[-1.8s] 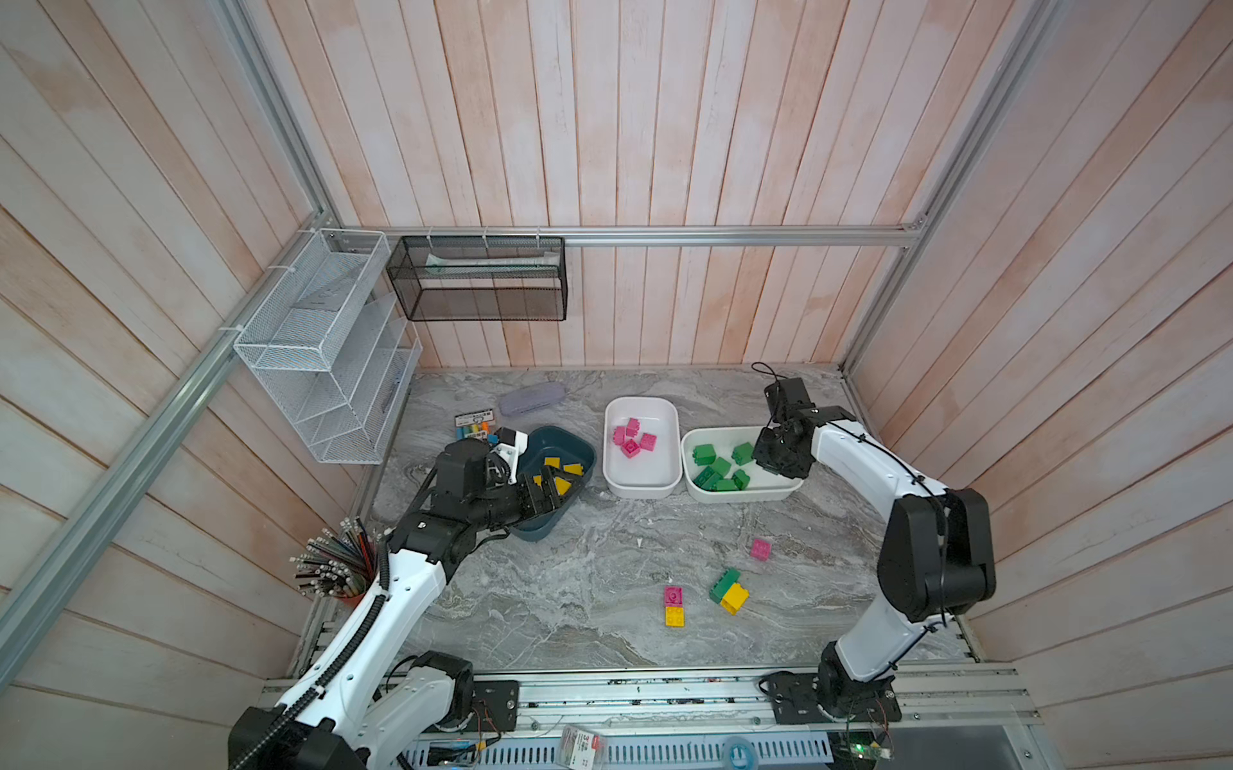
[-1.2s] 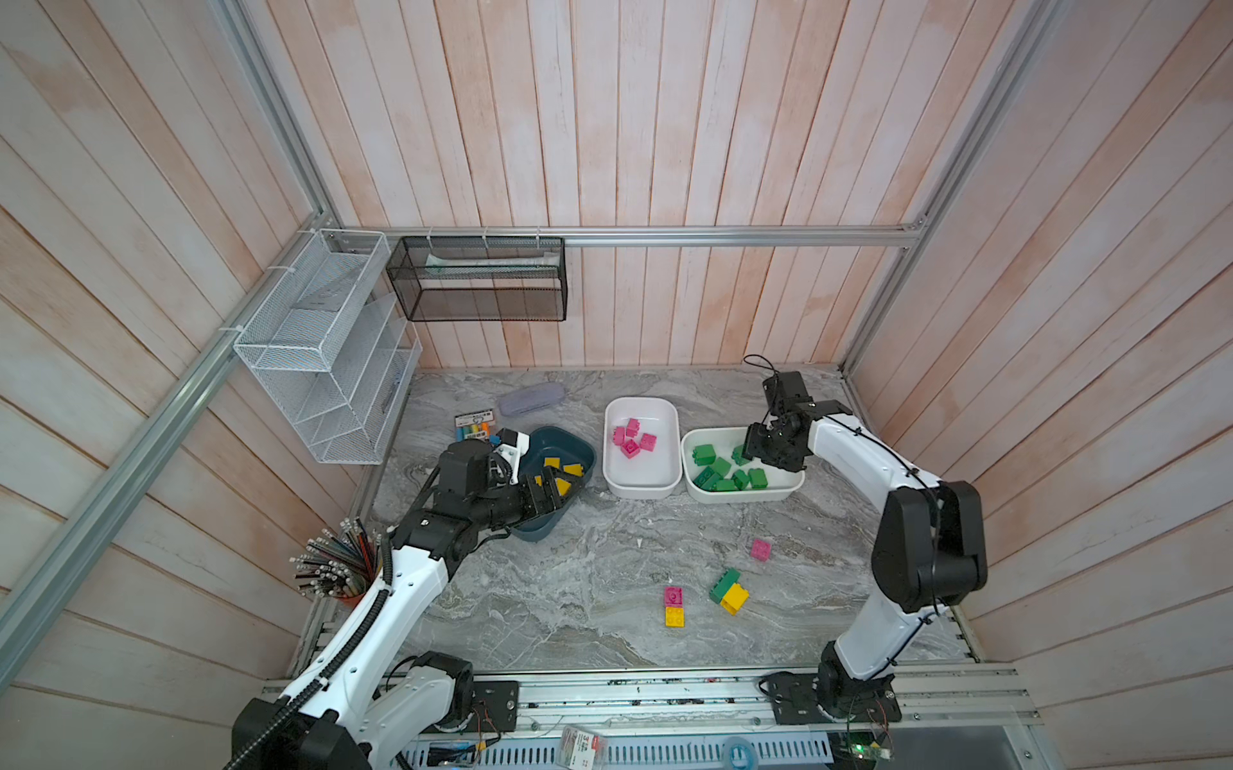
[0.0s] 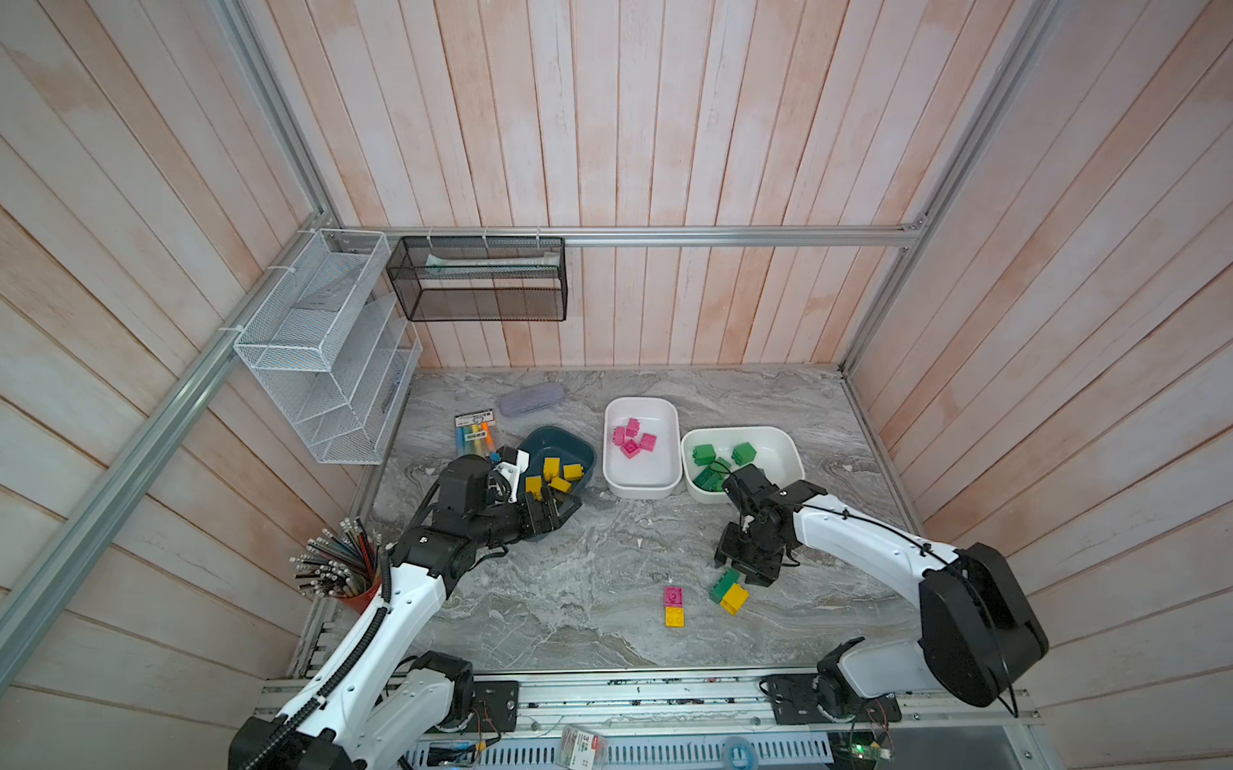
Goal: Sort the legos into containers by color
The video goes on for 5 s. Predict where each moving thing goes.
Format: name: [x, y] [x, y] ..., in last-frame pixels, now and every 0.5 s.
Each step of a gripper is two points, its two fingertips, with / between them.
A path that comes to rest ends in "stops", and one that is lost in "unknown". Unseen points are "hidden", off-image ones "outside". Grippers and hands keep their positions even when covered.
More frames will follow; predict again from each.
long green lego brick: [724, 583] [718, 583] [713, 584] [716, 585] [726, 537] [755, 478] [774, 455] [774, 458] hidden [774, 458] [774, 458]
robot's left gripper: [548, 514]/[580, 502] [547, 515]/[579, 504] [543, 523]/[576, 511] [541, 528]/[574, 516] [544, 524]/[576, 510] [558, 495]/[588, 481] [563, 491]/[592, 477] [563, 492]/[592, 478] [559, 495]/[589, 482] [544, 498]/[579, 489] [537, 509]/[574, 501]
robot's right gripper: [717, 565]/[744, 580] [697, 563]/[722, 574] [696, 570]/[720, 577] [705, 580]/[721, 581] [706, 557]/[718, 558] [766, 460]/[777, 464] [763, 453]/[773, 453] [742, 448]/[773, 444] [695, 512]/[726, 515] [657, 574]/[691, 572] [660, 590]/[687, 588]

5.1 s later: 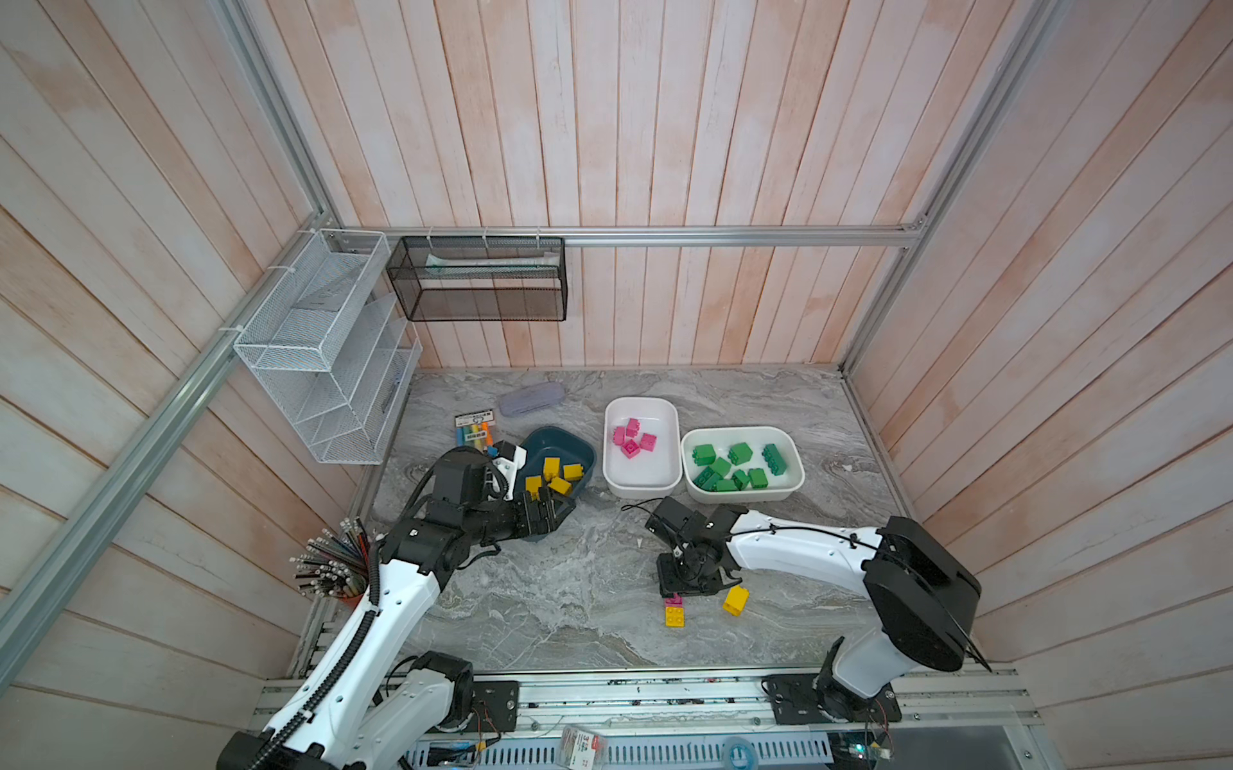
pink lego brick: [672, 595] hidden hidden hidden hidden [642, 420] stops
robot's right gripper: [661, 591]/[688, 590] [667, 601]/[684, 598] [668, 523]/[683, 522] [658, 438]/[672, 438] [647, 418]/[662, 415] [651, 426]/[678, 421] [657, 551]/[677, 523] [675, 621]/[676, 581] [677, 634]/[674, 601] [671, 628]/[670, 608] [671, 627]/[670, 610]

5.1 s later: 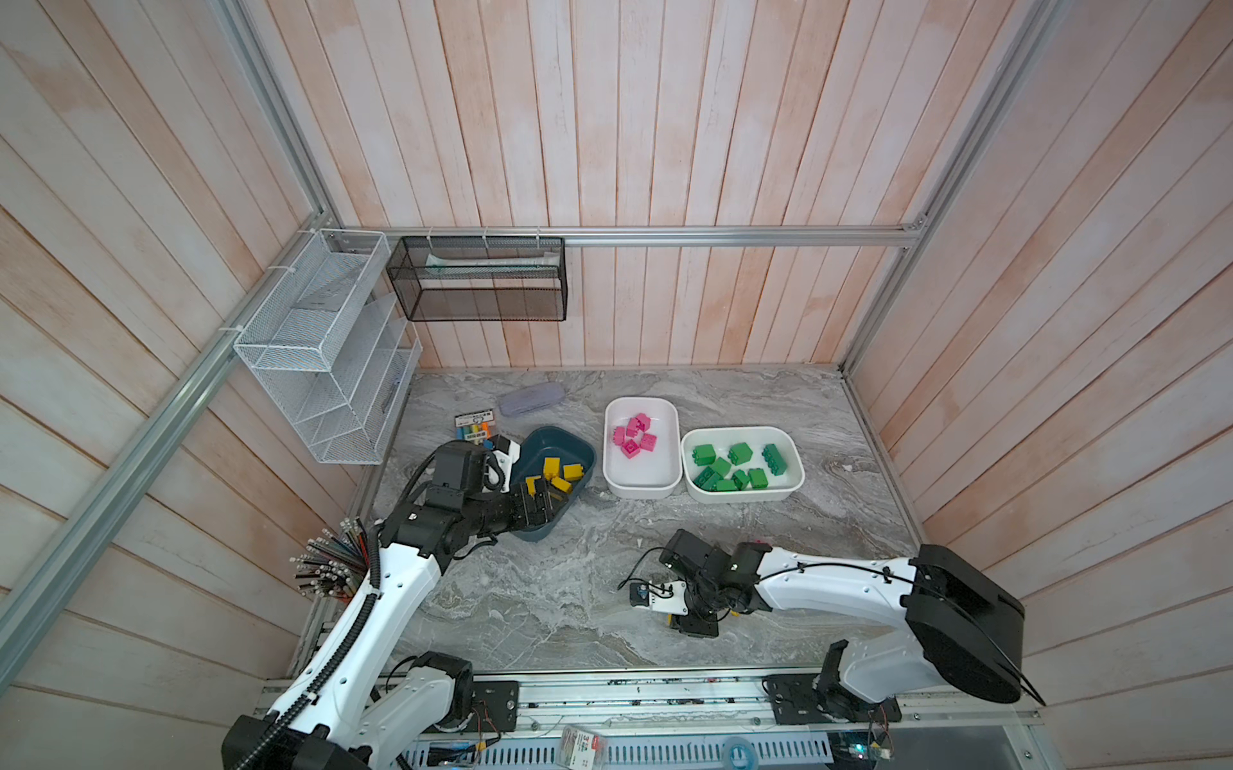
yellow lego brick: [676, 616] [613, 522] [553, 496] [538, 508] stops
yellow lego brick: [734, 599] [734, 599] [734, 599] [734, 599] [734, 599] [734, 599] [734, 599] [733, 601] [732, 603] hidden [607, 485]
robot's left gripper: [527, 509]/[567, 499] [508, 502]/[551, 491] [481, 507]/[526, 492] [480, 507]/[525, 493] [493, 505]/[534, 491] [505, 506]/[543, 491] [509, 508]/[546, 492] [508, 507]/[546, 490] [507, 515]/[545, 497] [507, 516]/[545, 498] [494, 499]/[535, 481]
robot's right gripper: [673, 627]/[672, 610] [606, 534]/[610, 519] [538, 505]/[542, 492] [535, 510]/[543, 485] [604, 499]/[622, 474] [689, 564]/[724, 557] [726, 591]/[762, 596] [723, 593]/[750, 599] [715, 594]/[738, 598] [725, 601]/[740, 601] [646, 507]/[659, 504]

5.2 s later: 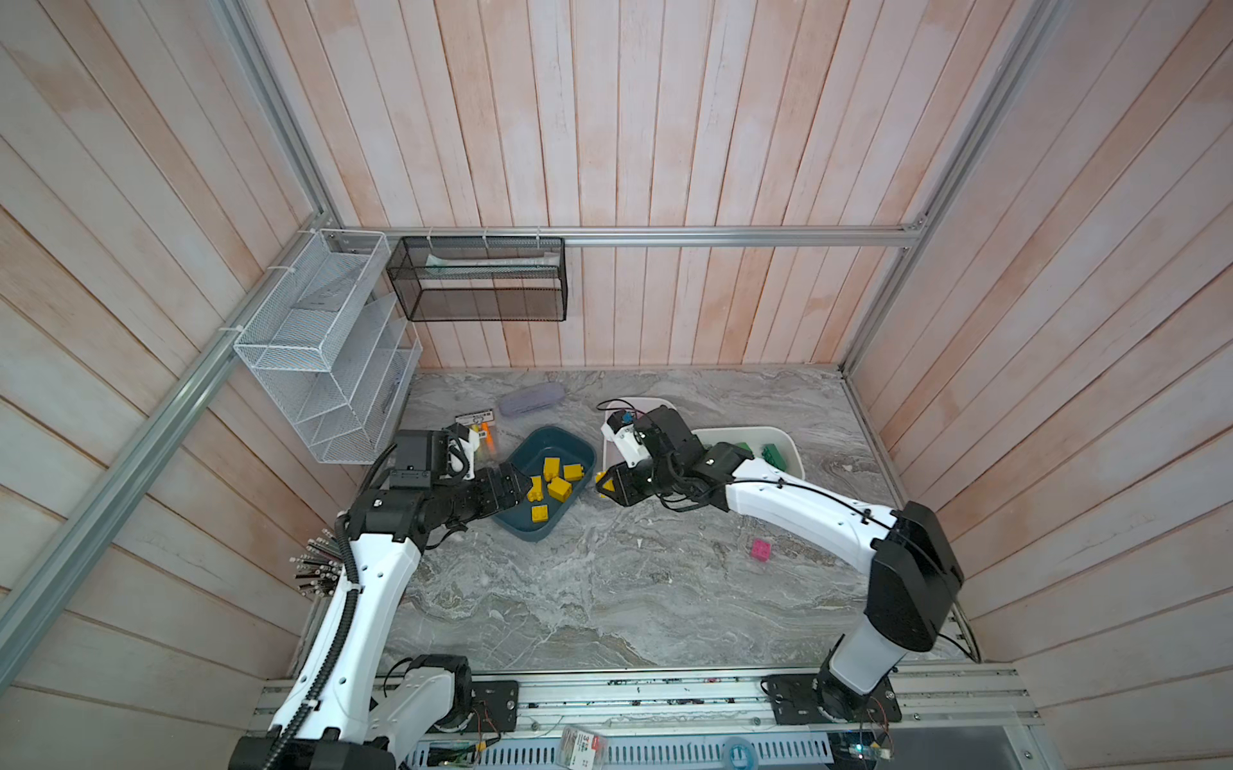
yellow lego brick: [607, 485] [552, 491] hidden [512, 504] [512, 504] [512, 504] hidden hidden [512, 504] stops
robot's right gripper: [597, 488]/[609, 482] [525, 497]/[534, 490] [506, 495]/[518, 486] [556, 481]/[574, 468] [682, 503]/[715, 501] [738, 539]/[775, 552] [746, 539]/[771, 549] [753, 544]/[766, 549] [701, 468]/[715, 471] [645, 450]/[658, 451] [637, 452]/[660, 452]

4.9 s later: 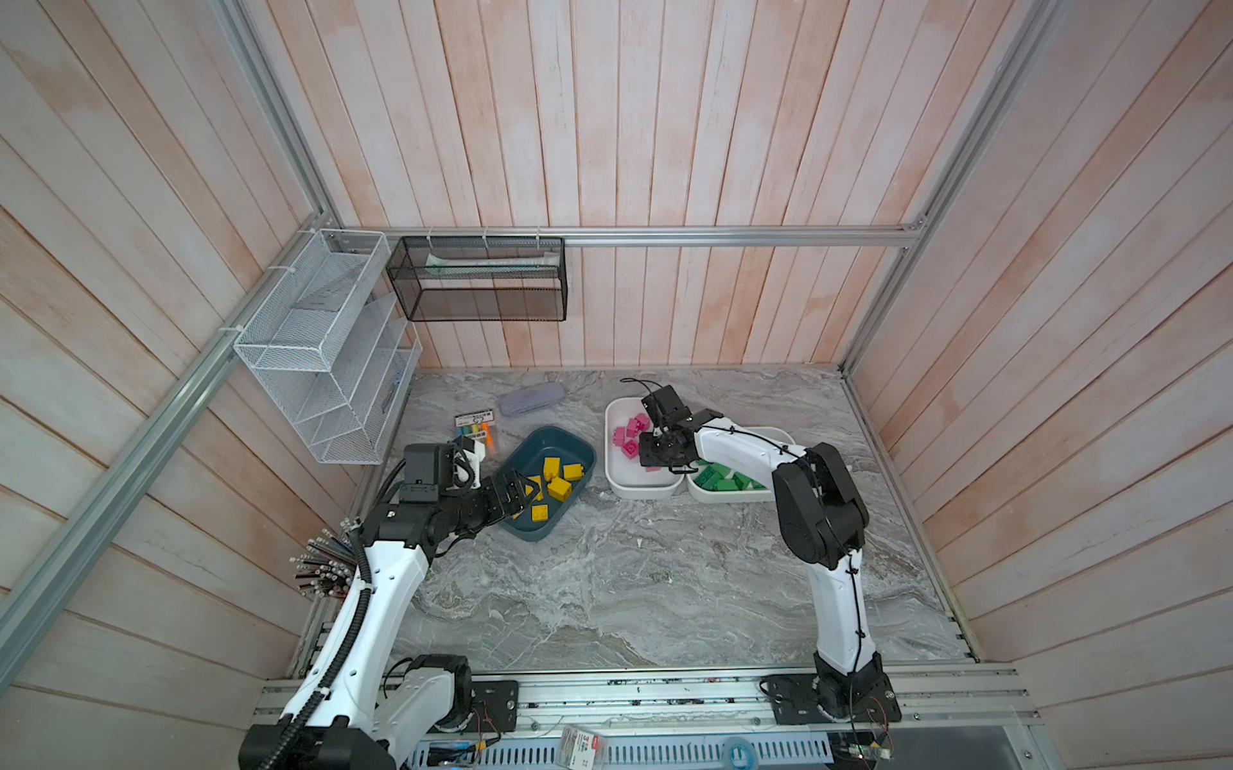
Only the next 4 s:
robot's left gripper: [500, 508]/[538, 488] [490, 504]/[530, 483] [437, 478]/[482, 465] [453, 472]/[495, 467] [468, 464]/[512, 466] stops
robot's right gripper: [640, 456]/[659, 456] [674, 423]/[705, 424] [772, 450]/[816, 456] [783, 465]/[830, 470] stops

